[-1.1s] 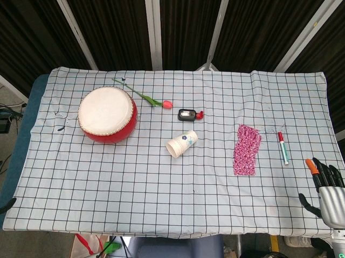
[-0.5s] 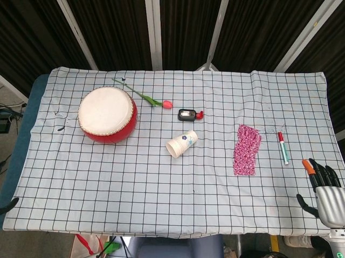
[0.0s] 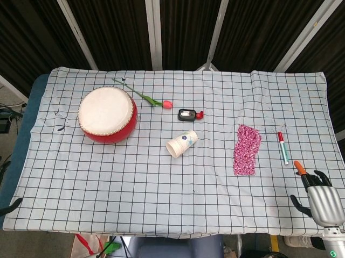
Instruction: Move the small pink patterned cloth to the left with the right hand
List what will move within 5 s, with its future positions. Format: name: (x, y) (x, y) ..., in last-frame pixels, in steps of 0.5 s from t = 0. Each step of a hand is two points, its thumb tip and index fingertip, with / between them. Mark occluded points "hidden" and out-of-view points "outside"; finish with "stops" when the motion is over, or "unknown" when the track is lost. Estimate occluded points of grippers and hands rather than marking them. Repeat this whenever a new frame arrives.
pink patterned card: (244, 168) (244, 168) (244, 168) (244, 168) (244, 168) (244, 171) (244, 179) (243, 187) (242, 191) stops
right robot hand: (292, 196)/(295, 162) (283, 191)/(279, 162) (273, 189)/(262, 166) (260, 188)/(249, 168) (254, 186)/(244, 167) (252, 188)/(243, 170) (253, 197)/(243, 180) (254, 198)/(242, 180) (254, 191)/(243, 172) (257, 180)/(247, 162) (252, 182)/(243, 165)

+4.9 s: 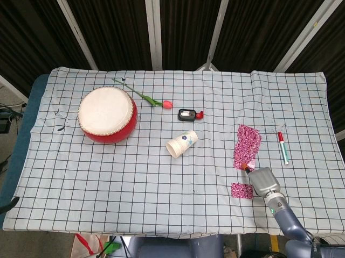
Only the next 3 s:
pink patterned card: (245, 163) (240, 164) (230, 166) (221, 168) (213, 169) (210, 169) (210, 169)
right robot hand: (252, 182)/(244, 165) (247, 182)/(238, 165) (239, 183)/(229, 167) (228, 183)/(220, 169) (215, 180)/(212, 170) (220, 181)/(214, 167) (239, 188)/(231, 163)

